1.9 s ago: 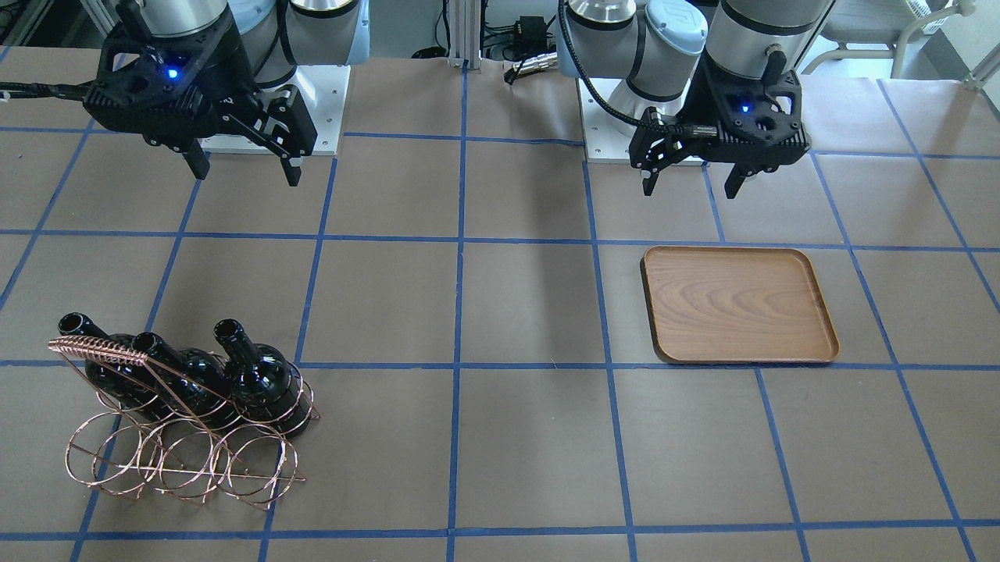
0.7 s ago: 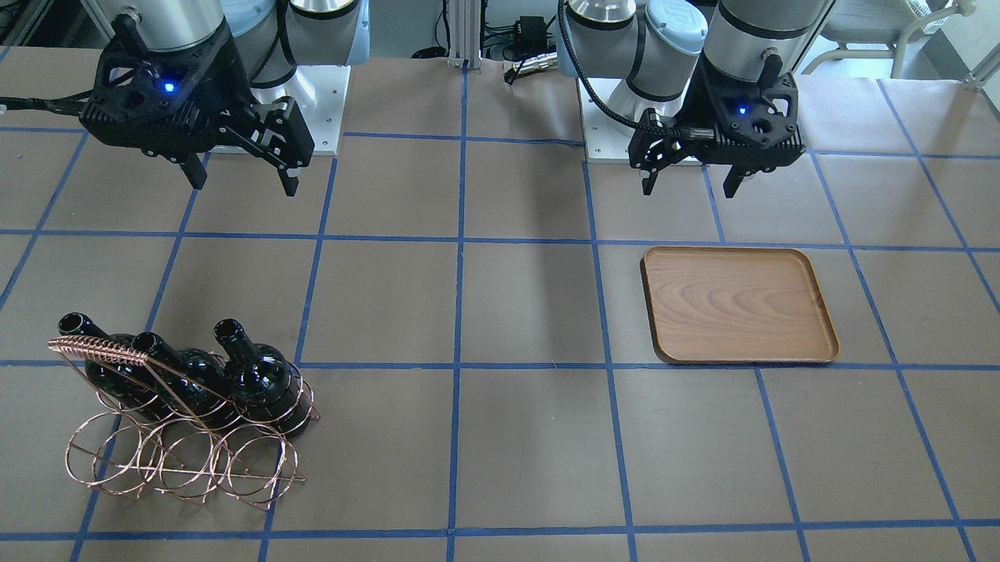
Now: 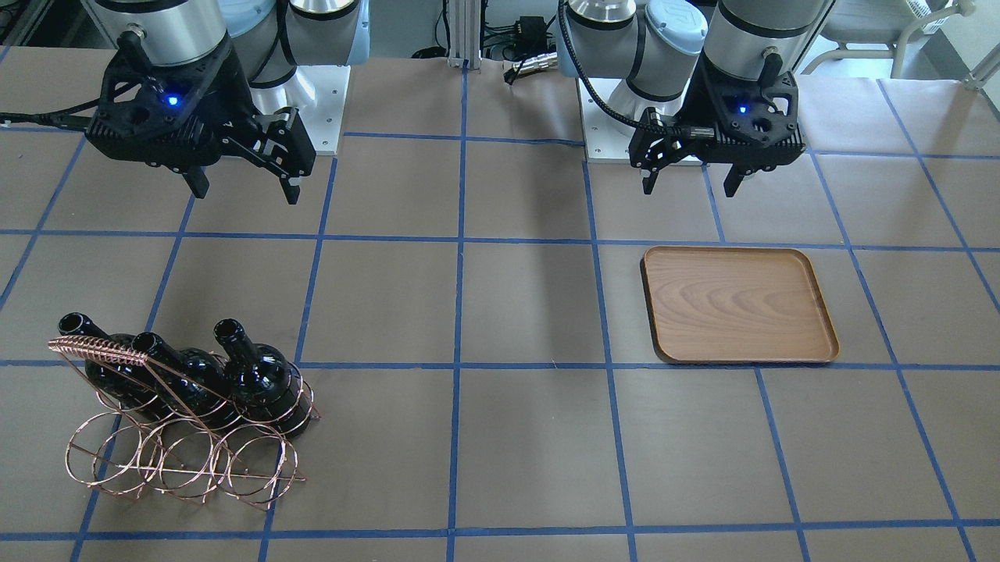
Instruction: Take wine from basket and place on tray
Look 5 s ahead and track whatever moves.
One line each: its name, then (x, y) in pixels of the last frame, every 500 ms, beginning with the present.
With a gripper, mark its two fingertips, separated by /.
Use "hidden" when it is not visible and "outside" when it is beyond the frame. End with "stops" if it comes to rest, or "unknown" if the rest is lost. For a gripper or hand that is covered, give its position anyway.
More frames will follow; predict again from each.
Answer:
dark wine bottle: (194, 378) (194, 378) (194, 378) (194, 378) (194, 378) (174, 354) (139, 312) (225, 257) (310, 264) (391, 289) (472, 314)
robot's left gripper: (723, 193)/(649, 191) (723, 193)/(649, 191) (724, 193)/(649, 191) (724, 193)/(649, 191) (724, 193)/(650, 191) (725, 193)/(651, 191) (726, 193)/(652, 191) (726, 194)/(652, 193) (745, 197)/(669, 194) (798, 200)/(721, 198) (803, 198)/(727, 197)
robot's right gripper: (291, 202)/(209, 196) (218, 270)/(134, 267) (195, 323)/(114, 323) (196, 355)/(127, 356) (183, 361)/(151, 361) (174, 345)/(146, 345) (120, 273)/(86, 272) (202, 205)/(171, 203) (373, 212)/(347, 207) (482, 251)/(458, 247) (509, 264)/(484, 261)

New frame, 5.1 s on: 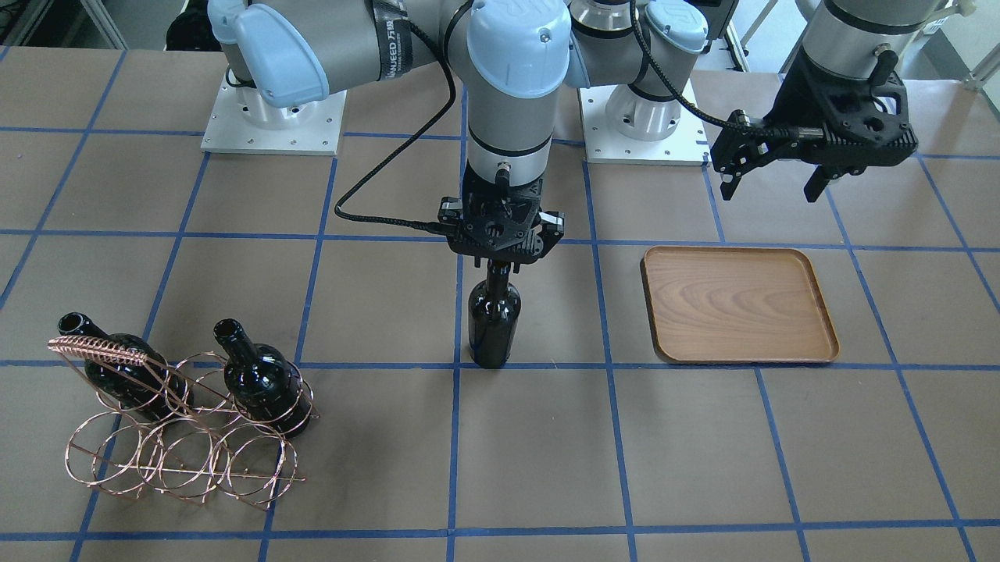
robot's left gripper: (803, 198)/(726, 197) (799, 197)/(723, 194) (775, 201)/(699, 198) (679, 222)/(602, 211) (585, 247)/(512, 229) (541, 282)/(472, 261) (533, 302)/(467, 280) (525, 308)/(474, 291) (517, 307)/(482, 295) (511, 305)/(486, 296) (526, 304)/(466, 282)
robot's right gripper: (512, 264)/(480, 260) (514, 262)/(444, 258) (432, 257)/(352, 256) (307, 241)/(217, 243) (256, 232)/(163, 235) (260, 227)/(168, 230) (262, 226)/(171, 230) stops

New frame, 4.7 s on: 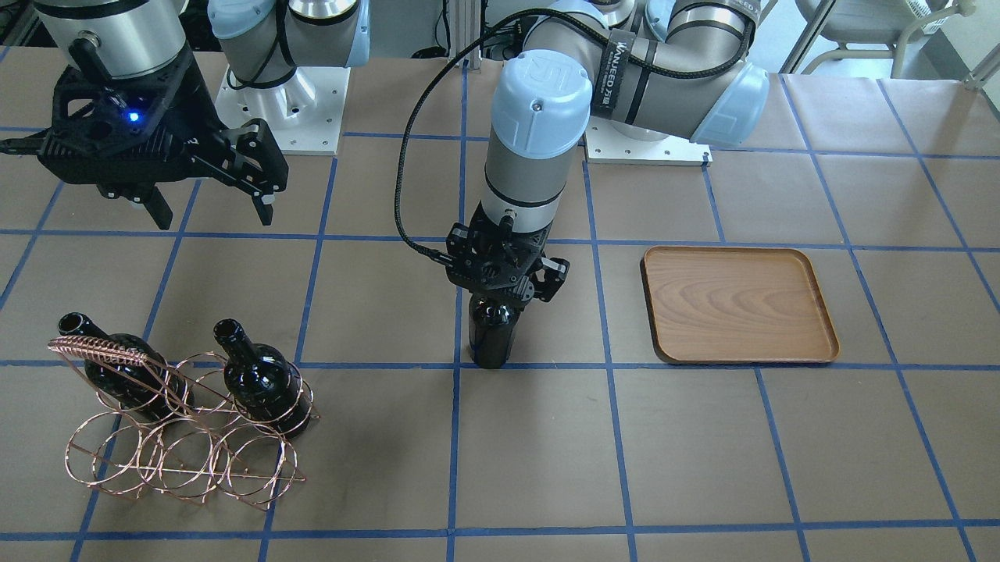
dark wine bottle: (494, 320) (492, 319) (490, 319) (524, 318) (569, 317) (666, 312) (736, 298) (754, 280) (760, 276) stops
robot's left gripper: (517, 305)/(478, 291) (524, 304)/(466, 283) (510, 299)/(474, 286) (504, 287)/(481, 279) (571, 283)/(545, 277) (704, 289)/(677, 284) (785, 274)/(760, 268) (786, 253)/(763, 246) (805, 250)/(783, 243) stops

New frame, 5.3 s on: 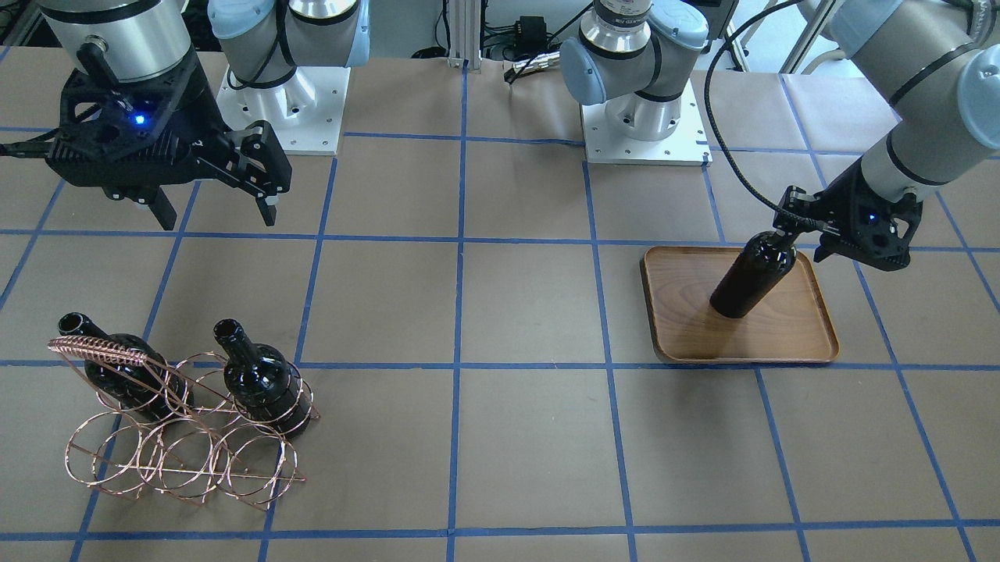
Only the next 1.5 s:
robot's left gripper: (809, 256)/(779, 245) (838, 239)/(774, 221) (845, 202)/(773, 199) (748, 184)/(672, 182)

